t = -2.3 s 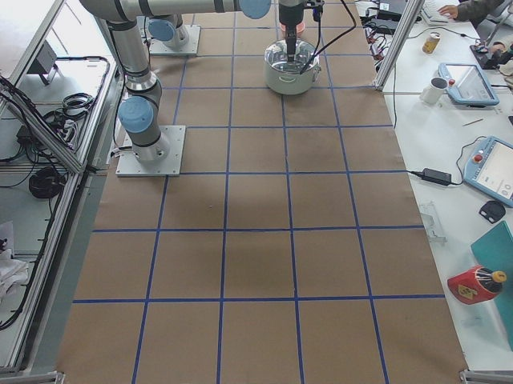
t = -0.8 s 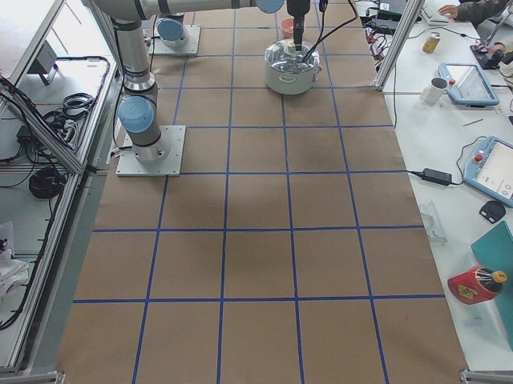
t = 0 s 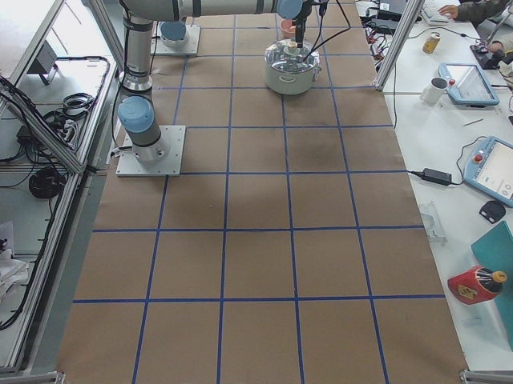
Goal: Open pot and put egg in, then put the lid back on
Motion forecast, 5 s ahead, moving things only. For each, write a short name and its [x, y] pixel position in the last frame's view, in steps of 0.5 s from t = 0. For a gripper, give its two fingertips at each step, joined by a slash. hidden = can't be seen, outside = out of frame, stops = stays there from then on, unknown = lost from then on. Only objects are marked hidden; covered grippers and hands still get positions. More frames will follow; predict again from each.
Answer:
glass pot lid: [292, 55] [292, 55] [292, 55] [292, 52] [291, 47] [291, 41] [296, 54] [297, 68] [295, 74] [294, 77] [293, 78]
robot's left gripper: [296, 17]/[293, 26] [294, 21]/[292, 30] [293, 22]/[292, 32] [292, 24]/[291, 33] [292, 26]/[291, 34] [291, 29]/[291, 34] [292, 29]/[291, 33] [289, 18]/[289, 23] [291, 10]/[291, 14] [291, 23]/[292, 27] [291, 46]/[292, 51]
robot's right gripper: [302, 34]/[299, 48] [296, 36]/[294, 50] [293, 41]/[291, 54] [290, 44]/[289, 54] [289, 43]/[288, 51] [288, 33]/[288, 41] [293, 41]/[294, 49] [292, 55]/[295, 64] [290, 63]/[293, 72] stops

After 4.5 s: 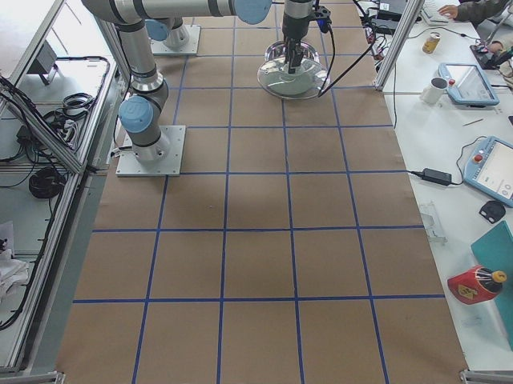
glass pot lid: [293, 78] [293, 78] [293, 78] [293, 78] [293, 75] [294, 63] [295, 51] [295, 45] [293, 43] [292, 46] [290, 51]
robot's left gripper: [291, 24]/[292, 29] [291, 47]/[292, 52] [288, 59]/[289, 64] [286, 63]/[287, 68] [286, 52]/[287, 63] [274, 23]/[275, 34] outside outside outside outside outside
robot's right gripper: [289, 64]/[292, 73] [289, 64]/[291, 73] [288, 64]/[291, 73] [288, 64]/[291, 73] [288, 63]/[291, 72] [288, 54]/[290, 63] [291, 40]/[292, 48] [291, 33]/[292, 41] [290, 35]/[290, 42] [289, 39]/[289, 46] [286, 43]/[286, 50]

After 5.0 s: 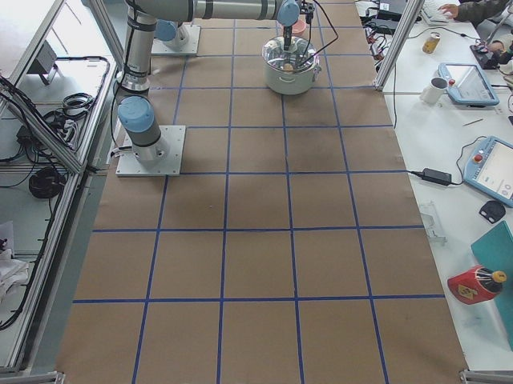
robot's right gripper: [286, 43]/[286, 50] [286, 44]/[286, 51] [286, 44]/[286, 52] [286, 45]/[286, 52] [286, 45]/[287, 52] [288, 46]/[289, 53] [288, 47]/[289, 54] [286, 35]/[288, 50] [281, 28]/[280, 42] [292, 44]/[293, 60] [297, 58]/[299, 75]

